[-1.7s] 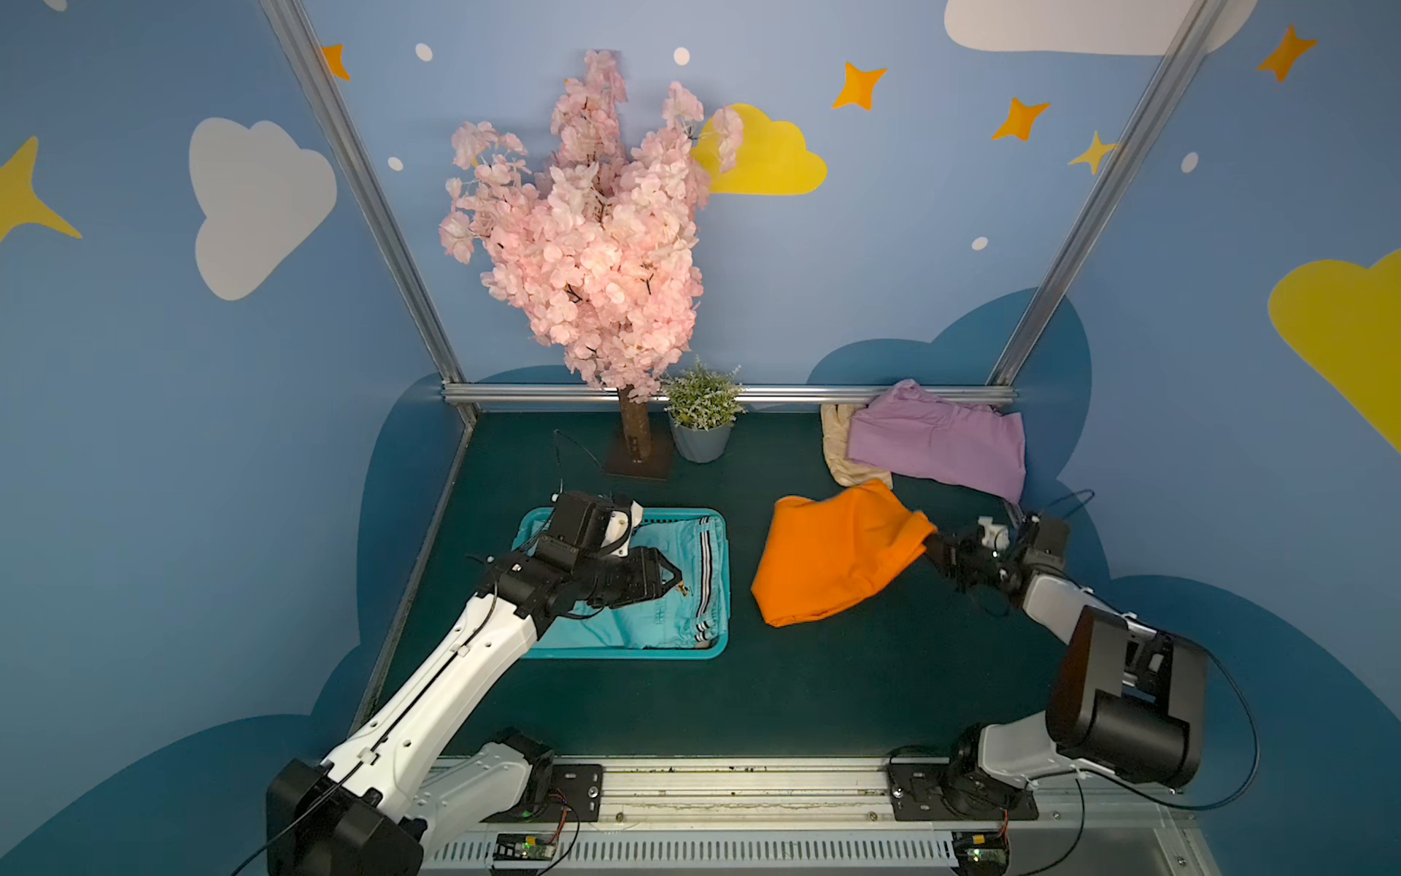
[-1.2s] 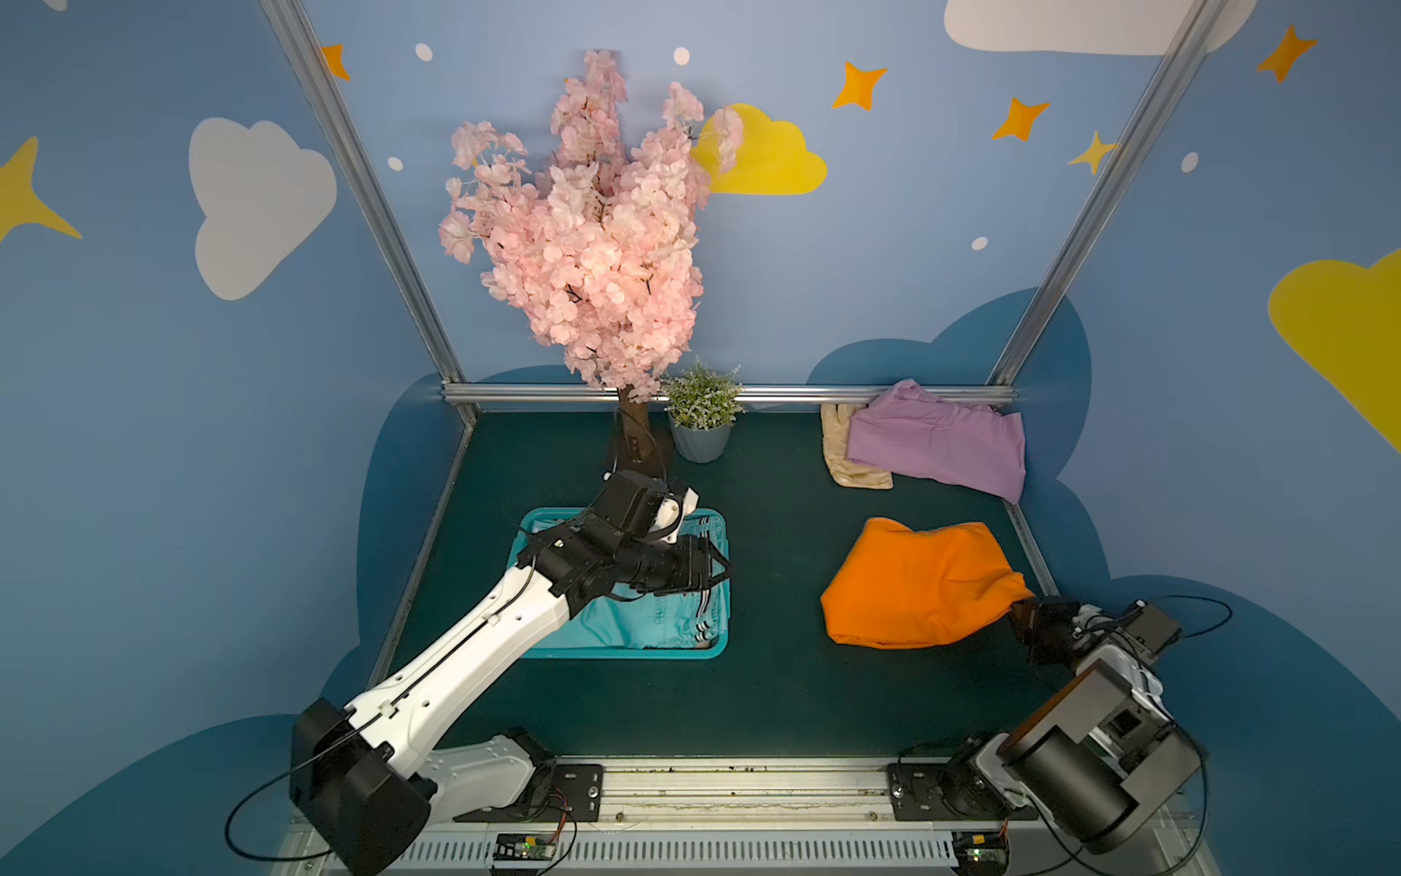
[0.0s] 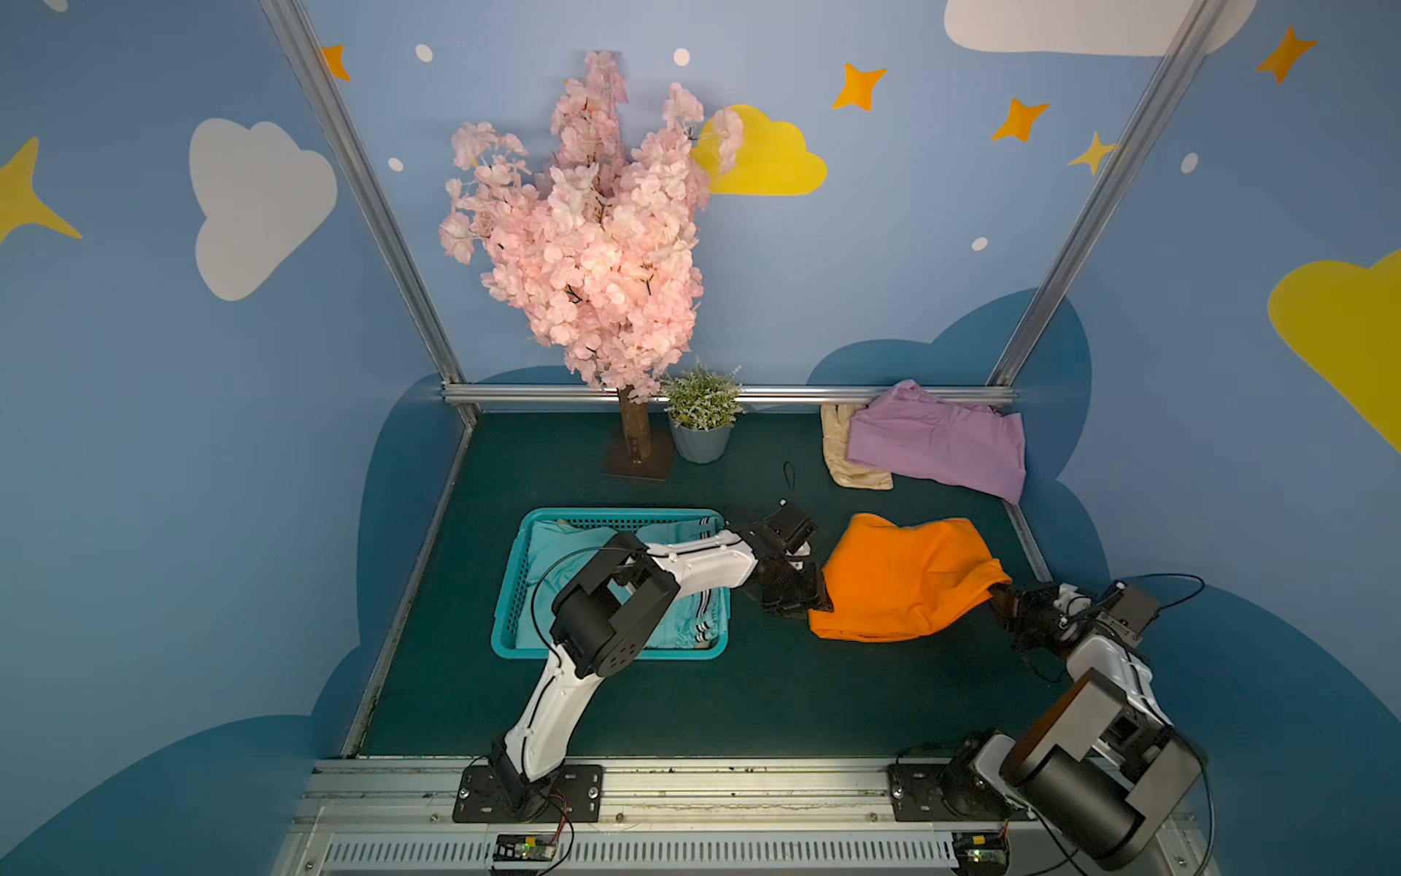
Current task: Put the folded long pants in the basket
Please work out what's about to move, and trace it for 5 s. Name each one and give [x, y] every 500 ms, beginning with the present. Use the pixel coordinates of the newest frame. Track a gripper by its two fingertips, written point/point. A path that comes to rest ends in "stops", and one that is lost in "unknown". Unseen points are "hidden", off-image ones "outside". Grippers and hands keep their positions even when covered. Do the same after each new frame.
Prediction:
orange folded pants: [902, 578] [883, 523] [874, 525] [872, 565] [871, 589] stops
teal plastic basket: [615, 583] [615, 583] [613, 581] [609, 579] [599, 578] [582, 579] [564, 580] stops
teal folded pants: [617, 585] [617, 585] [615, 584] [611, 582] [602, 581] [585, 581] [568, 582] stops
robot's left gripper: [809, 614]/[832, 609] [803, 560]/[806, 559] [790, 538]/[794, 538] [764, 620]/[790, 618] [734, 593]/[760, 589] [736, 590]/[763, 582] [750, 589]/[778, 581] [749, 600]/[776, 594] [748, 595]/[775, 588] stops
robot's right gripper: [988, 585]/[988, 589] [964, 568]/[964, 572] [971, 553]/[971, 557] [963, 615]/[963, 636] [973, 602]/[988, 645] [970, 617]/[996, 669] [975, 632]/[999, 685] [975, 602]/[990, 641] [951, 604]/[957, 624] [948, 626]/[956, 645] [996, 527]/[1016, 563]

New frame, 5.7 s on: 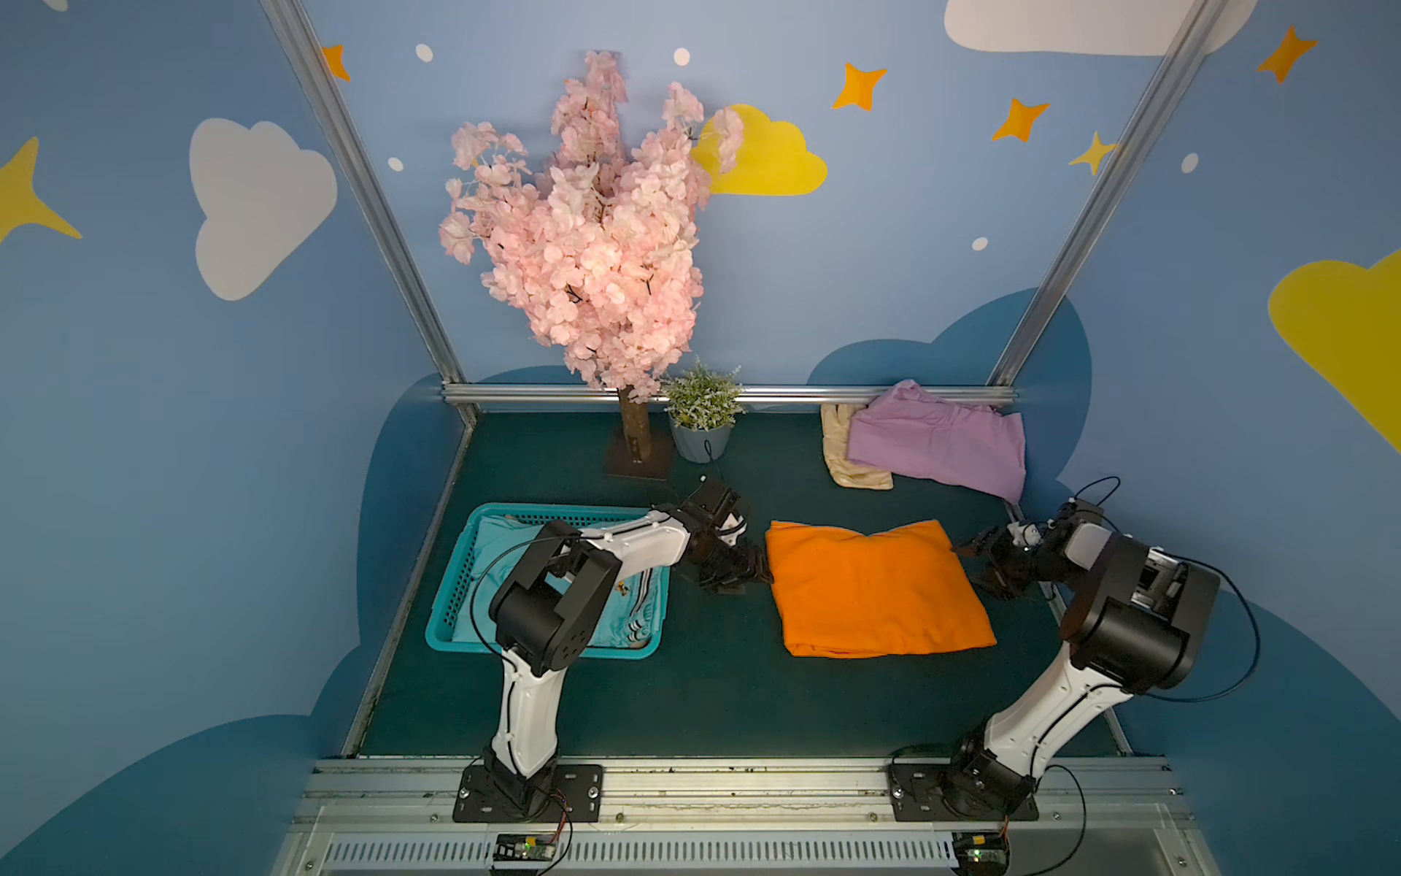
orange folded pants: [871, 589] [868, 591] [835, 584] [823, 583] [821, 583] [817, 583] [776, 562] [736, 541] [676, 543] [602, 560] [544, 575]
robot's left gripper: [745, 589]/[771, 580] [764, 583]/[786, 572] [745, 574]/[746, 574] [731, 570]/[732, 570] [731, 571]/[732, 570] [730, 571]/[731, 570] [747, 553]/[748, 553] [694, 518]/[695, 518] [530, 525]/[532, 525] [422, 535]/[424, 535] [438, 551]/[439, 550]
robot's right gripper: [952, 550]/[968, 578] [932, 548]/[947, 572] [916, 548]/[932, 572] [888, 555]/[902, 572] [887, 560]/[898, 571] [882, 566]/[882, 567] [907, 539]/[907, 540] [891, 517]/[891, 517] [756, 520]/[756, 521] [654, 534]/[655, 535] [640, 555]/[640, 555]

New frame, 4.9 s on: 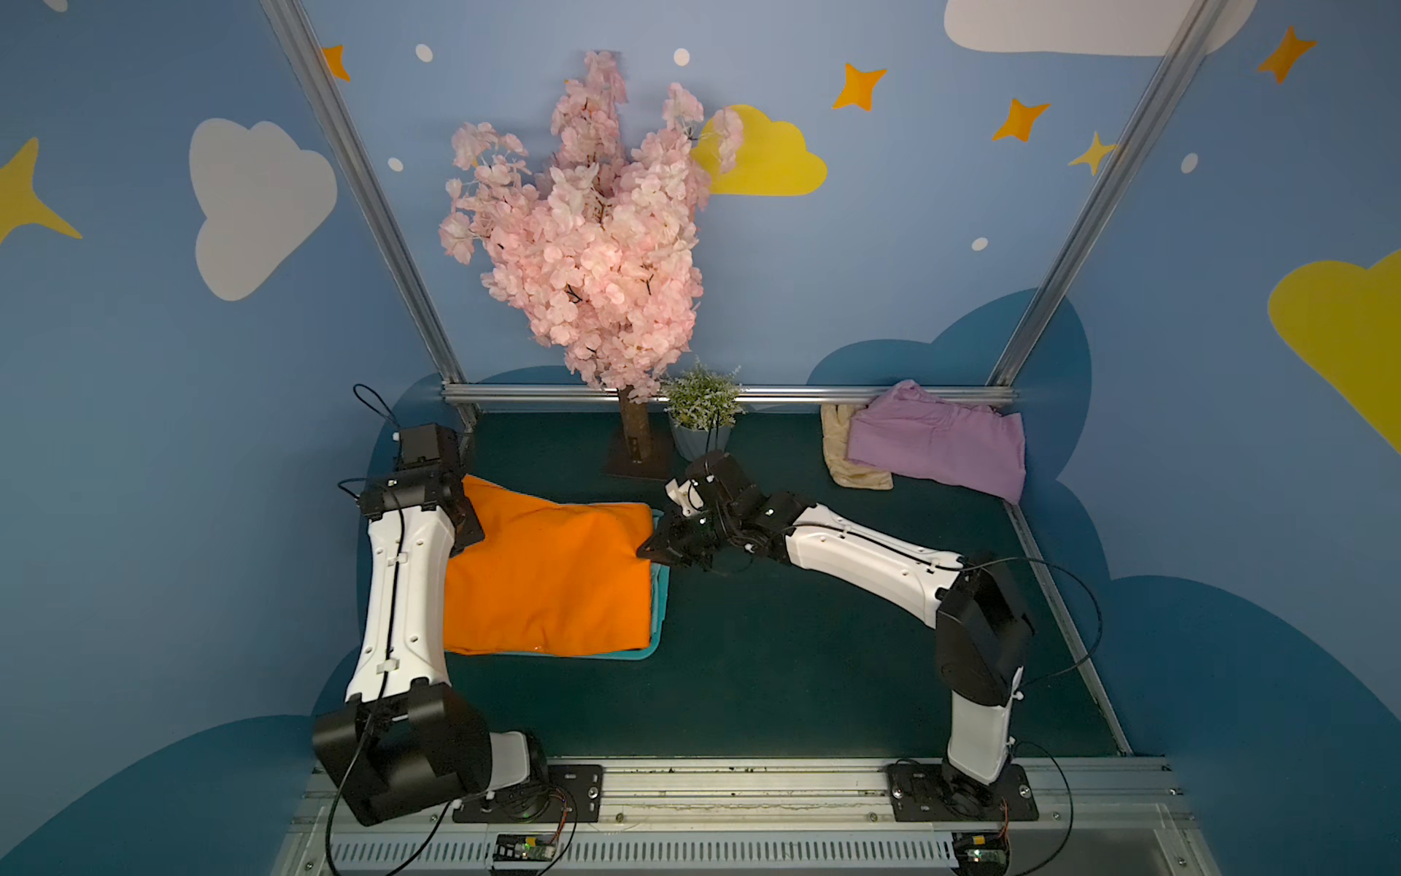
orange folded pants: [543, 574] [547, 579] [551, 584] [583, 585] [621, 586] [660, 587] stops
teal plastic basket: [554, 580] [554, 580] [554, 580] [584, 582] [622, 583] [660, 584] stops
robot's left gripper: [430, 549]/[431, 548] [457, 555]/[459, 554] [467, 569]/[469, 569] [478, 568]/[479, 568] [570, 587]/[572, 586] [576, 575]/[577, 574] [572, 590]/[573, 589] [562, 588]/[567, 585] [546, 590]/[572, 571] [576, 657]/[589, 643] [561, 624]/[582, 607]
robot's right gripper: [638, 553]/[638, 553] [650, 574]/[651, 574] [642, 577]/[643, 578] [659, 581]/[660, 582] [749, 571]/[750, 572] [763, 558]/[763, 558] [762, 561]/[762, 562] [760, 554]/[760, 554] [762, 540]/[785, 544] [772, 536]/[792, 539] [842, 487]/[868, 506]

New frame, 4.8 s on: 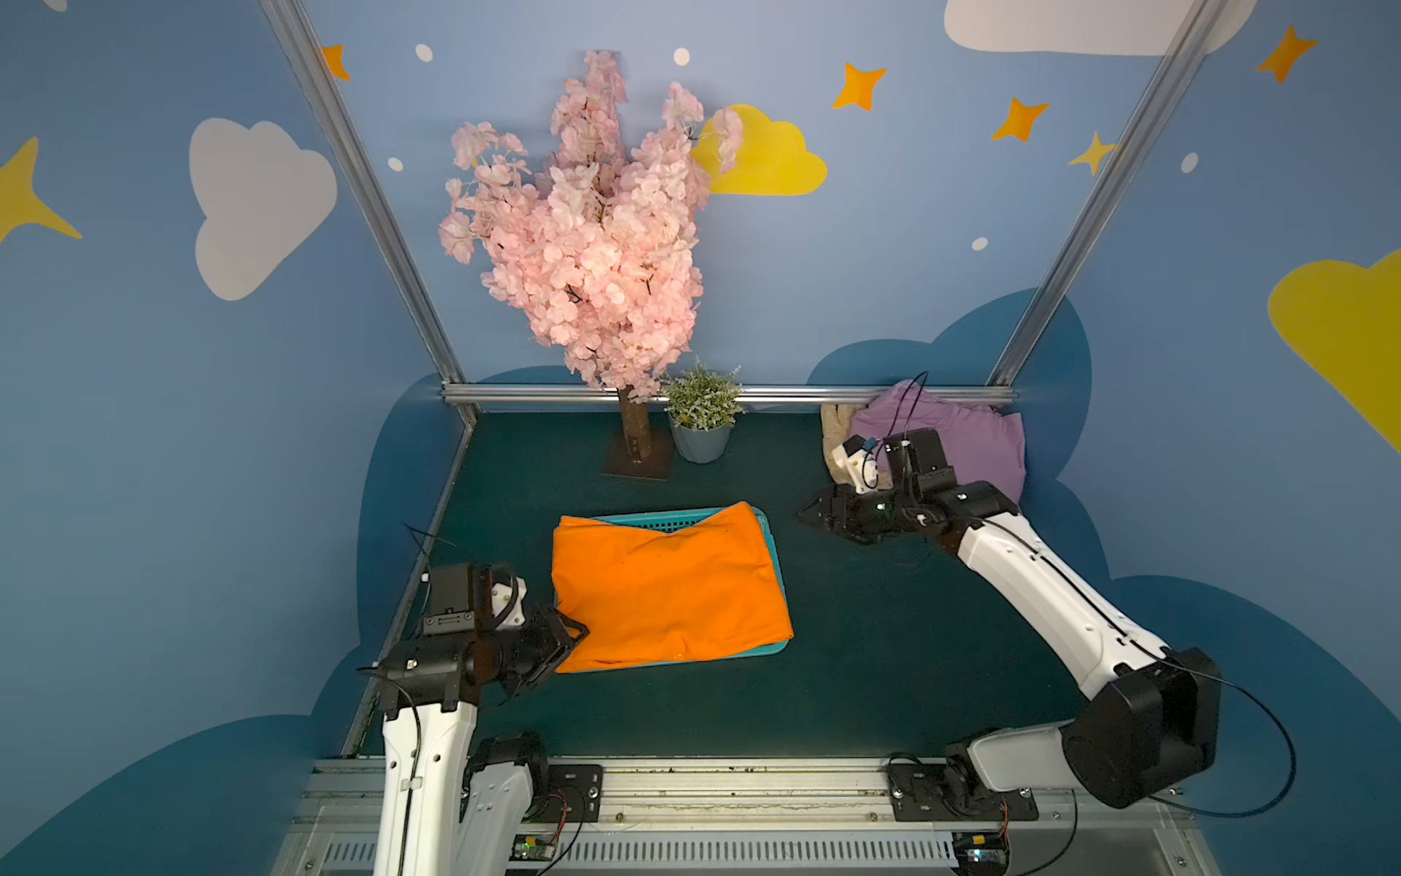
purple folded pants: [937, 440] [937, 440] [937, 440] [937, 440] [937, 440] [941, 440] [941, 440] [941, 436] [941, 425] [915, 479] [882, 541]
robot's left gripper: [568, 651]/[586, 633] [560, 615]/[582, 601] [562, 614]/[584, 600] [562, 614]/[585, 599] [562, 614]/[585, 599] [562, 614]/[585, 599] [563, 614]/[585, 599] [561, 614]/[583, 598] [560, 614]/[582, 598] [563, 616]/[585, 600] [612, 579]/[631, 567]
robot's right gripper: [794, 516]/[817, 523] [864, 468]/[888, 490] [846, 448]/[875, 459] [840, 447]/[864, 449] [847, 451]/[871, 451] [844, 452]/[864, 451] [848, 452]/[862, 451] [858, 454]/[858, 454] [890, 419]/[890, 419] [846, 564]/[846, 564] [874, 549]/[898, 556]

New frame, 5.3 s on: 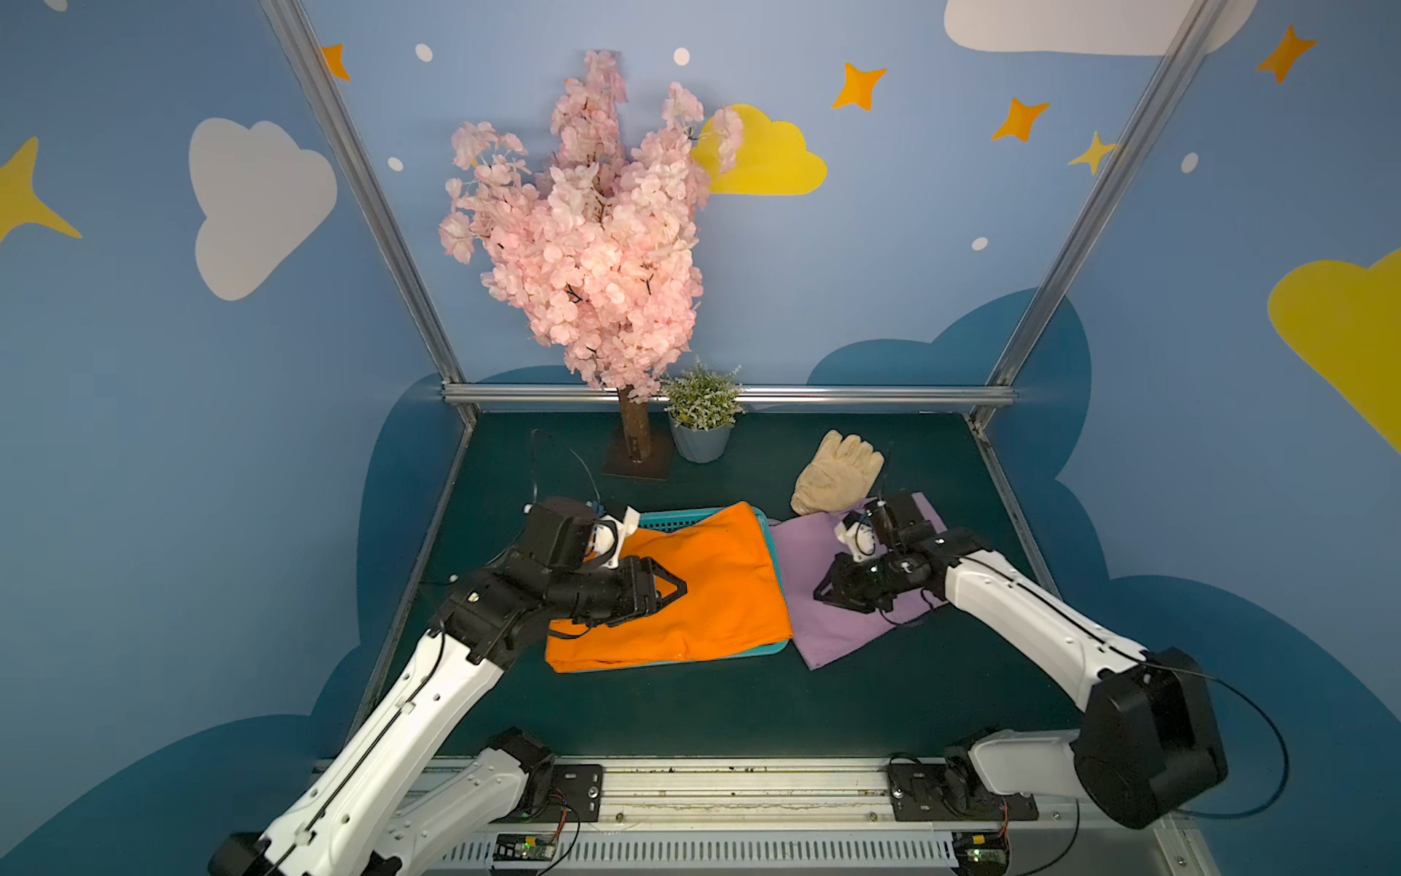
orange folded pants: [668, 589] [551, 587] stops
purple folded pants: [862, 578] [865, 576] [871, 576] [873, 576] [871, 576] [808, 589] [806, 589] [804, 589] [812, 583] [820, 580] [807, 582]
teal plastic basket: [668, 585] [563, 585] stops
robot's left gripper: [660, 594]/[683, 586] [654, 570]/[682, 562] [743, 594]/[780, 588] [761, 613]/[794, 608] [774, 598]/[782, 596] [709, 596]/[709, 596] [704, 595]/[705, 595] [704, 595]/[704, 595] [707, 596]/[707, 596] [735, 562]/[735, 562] [716, 565]/[716, 565]
robot's right gripper: [817, 594]/[826, 597] [678, 599]/[687, 599] [887, 497]/[908, 516] [935, 510]/[951, 533] [932, 516]/[946, 540] [929, 533]/[946, 558] [888, 551]/[906, 575] [873, 557]/[881, 571] [874, 556]/[874, 556] [889, 538]/[889, 538] [876, 562]/[891, 580]

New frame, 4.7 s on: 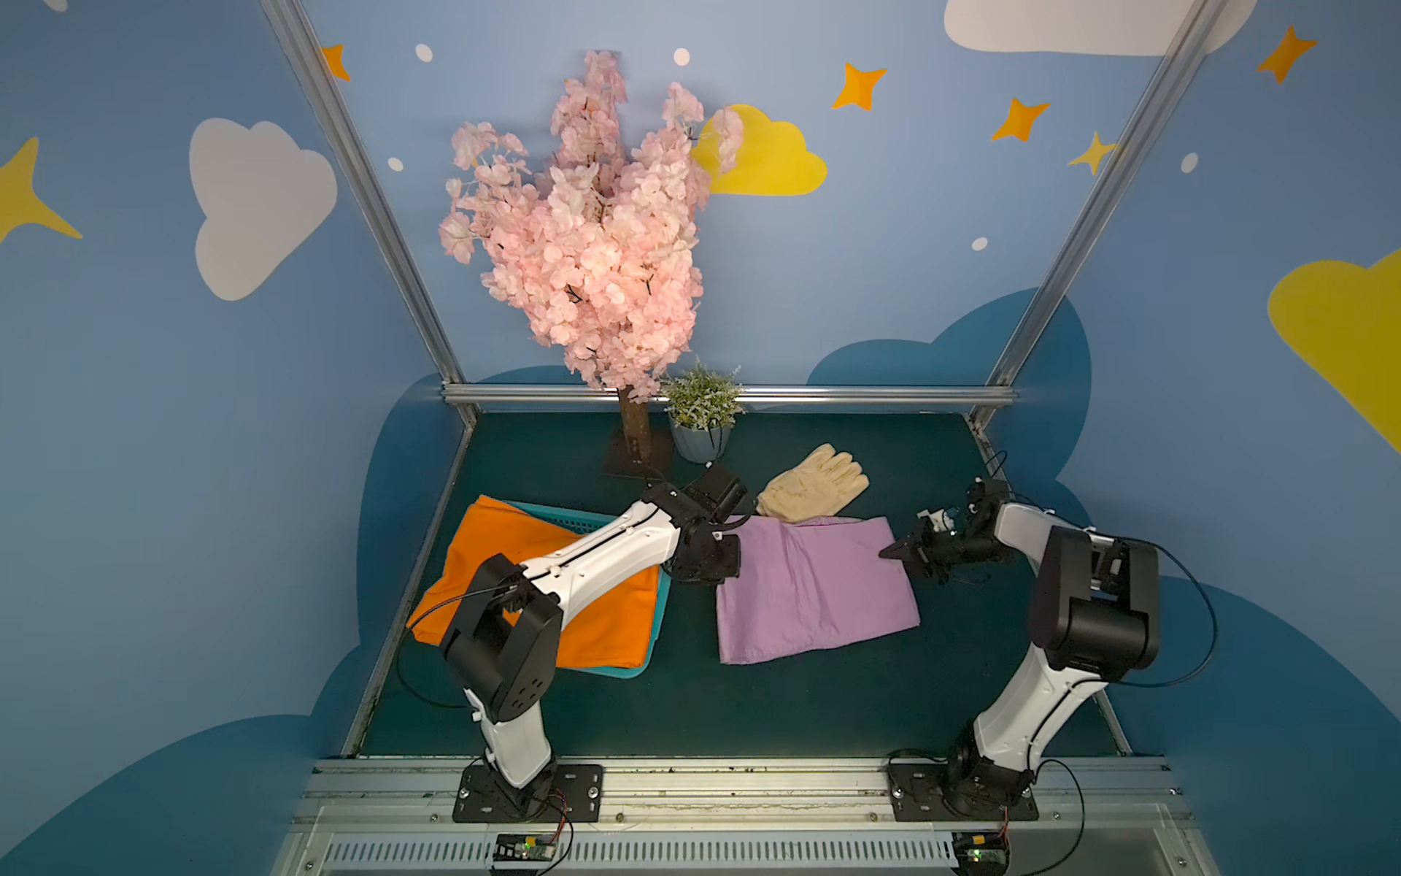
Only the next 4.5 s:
purple folded pants: [814, 587] [801, 579] [787, 573] [779, 571] [775, 563] [747, 547] [678, 547] [660, 530] [634, 527] [620, 529]
robot's left gripper: [721, 576]/[721, 576] [726, 551]/[726, 551] [724, 532]/[724, 532] [721, 529]/[721, 529] [724, 516]/[724, 516] [704, 498]/[704, 498] [631, 489]/[631, 489] [634, 472]/[634, 472] [572, 470]/[572, 470] [549, 481]/[549, 481]
robot's right gripper: [881, 555]/[885, 561] [876, 566]/[892, 588] [878, 564]/[894, 586] [841, 574]/[865, 576] [809, 565]/[843, 541] [797, 566]/[831, 550] [757, 562]/[783, 565] [735, 569]/[758, 576] [713, 574]/[736, 584] [684, 564]/[696, 576]

